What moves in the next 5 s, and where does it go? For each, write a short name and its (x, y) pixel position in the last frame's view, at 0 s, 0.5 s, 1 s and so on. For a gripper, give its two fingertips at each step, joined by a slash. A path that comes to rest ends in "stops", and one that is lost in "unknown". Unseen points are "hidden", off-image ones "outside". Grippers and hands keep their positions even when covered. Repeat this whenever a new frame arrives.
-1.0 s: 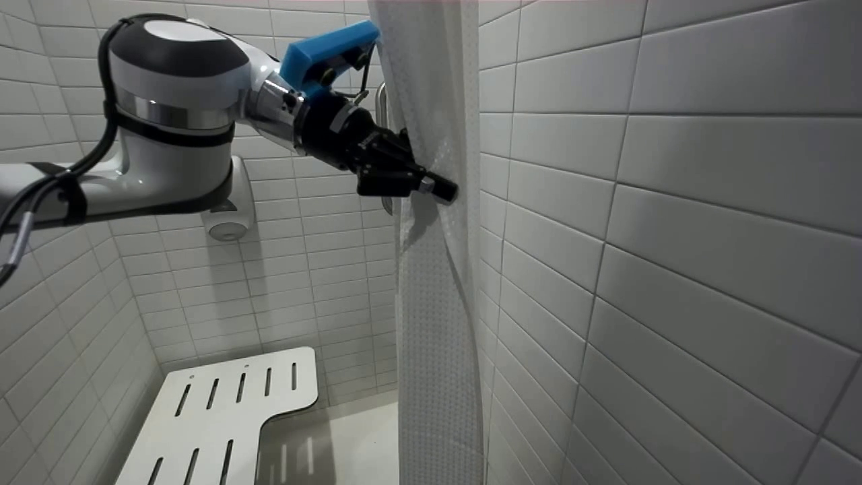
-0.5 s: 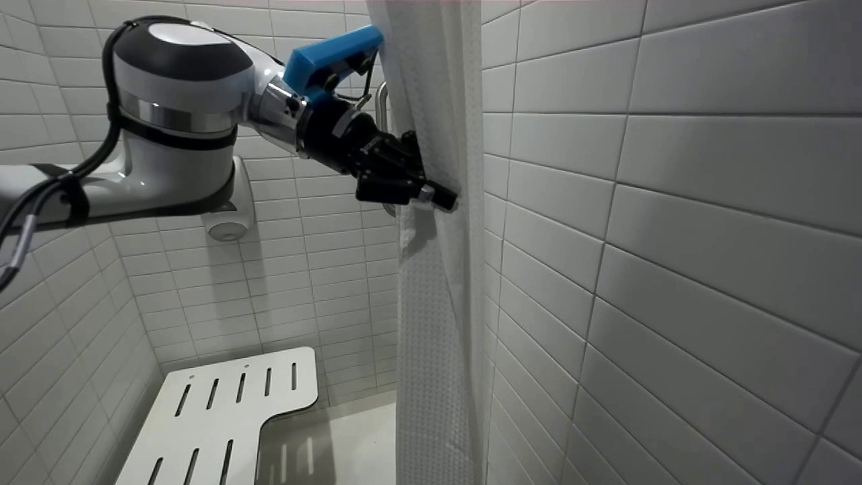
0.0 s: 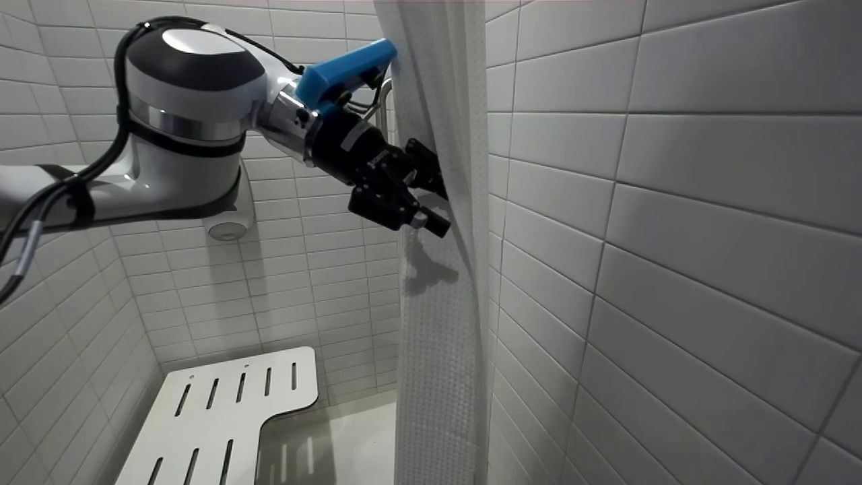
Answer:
white shower curtain: (443, 237) (444, 237) (444, 239) (442, 240) (439, 240) (440, 240) (433, 238) (417, 234) (404, 233) (400, 237) (395, 239)
black robot gripper: (446, 230)/(454, 205) (454, 233)/(461, 221) (455, 229)/(459, 226) (450, 235)/(455, 231) (440, 249)/(448, 242) (436, 253)/(448, 237) (386, 271)/(421, 235) (346, 246)/(384, 212) (344, 214)/(364, 195) (345, 195)/(352, 187) (308, 186)/(331, 186)

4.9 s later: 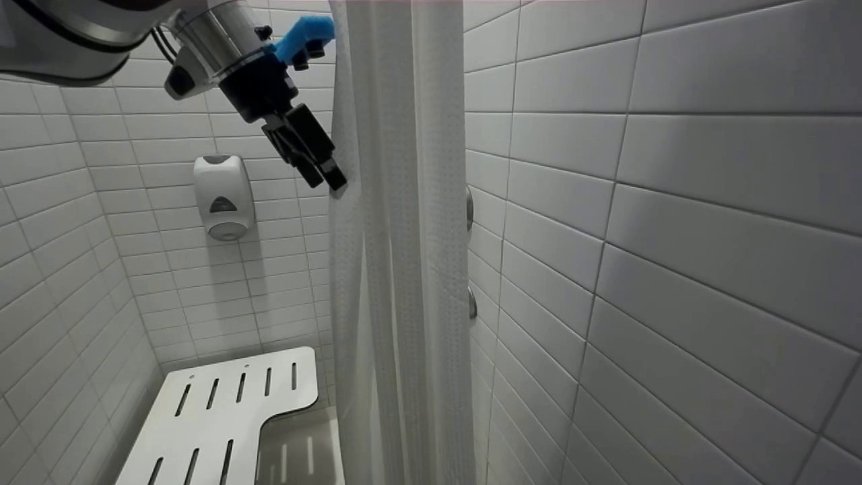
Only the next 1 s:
white shower curtain: (400, 240) (366, 235) (356, 233)
black robot gripper: (318, 185)/(341, 186) (247, 193)/(271, 190) (242, 197)/(268, 194)

